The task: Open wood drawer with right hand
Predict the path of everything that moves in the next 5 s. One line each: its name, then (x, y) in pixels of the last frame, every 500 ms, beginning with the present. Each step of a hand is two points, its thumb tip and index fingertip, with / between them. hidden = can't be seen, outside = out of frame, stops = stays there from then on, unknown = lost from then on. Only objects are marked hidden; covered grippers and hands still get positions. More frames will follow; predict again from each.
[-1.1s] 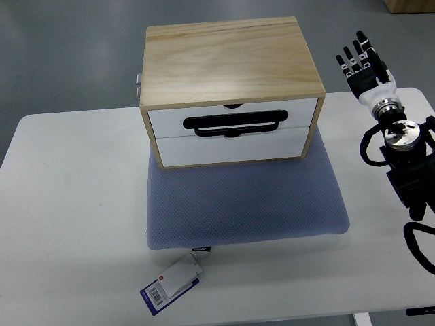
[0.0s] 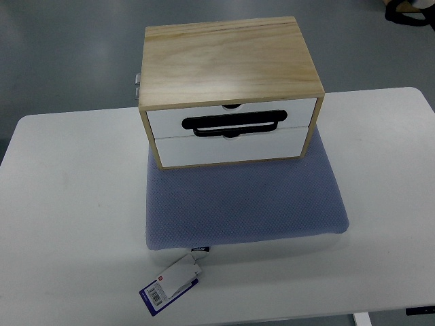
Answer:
white wooden drawer with black handle: (233, 118) (233, 118) (233, 118) (233, 118) (233, 118) (233, 118) (235, 126) (237, 133) (238, 140) stops
five-fingered robot hand: outside (215, 71)/(177, 20) (212, 158)/(169, 117) (226, 160)/(187, 122) (240, 163)/(205, 126) (254, 166)/(224, 131) (260, 177)/(224, 144) (266, 189)/(225, 158) (273, 200)/(227, 171) (271, 198)/(224, 168) outside

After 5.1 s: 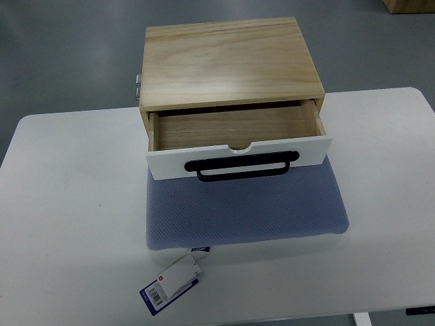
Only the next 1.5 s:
robot's right hand: outside outside (377, 2) (368, 14)

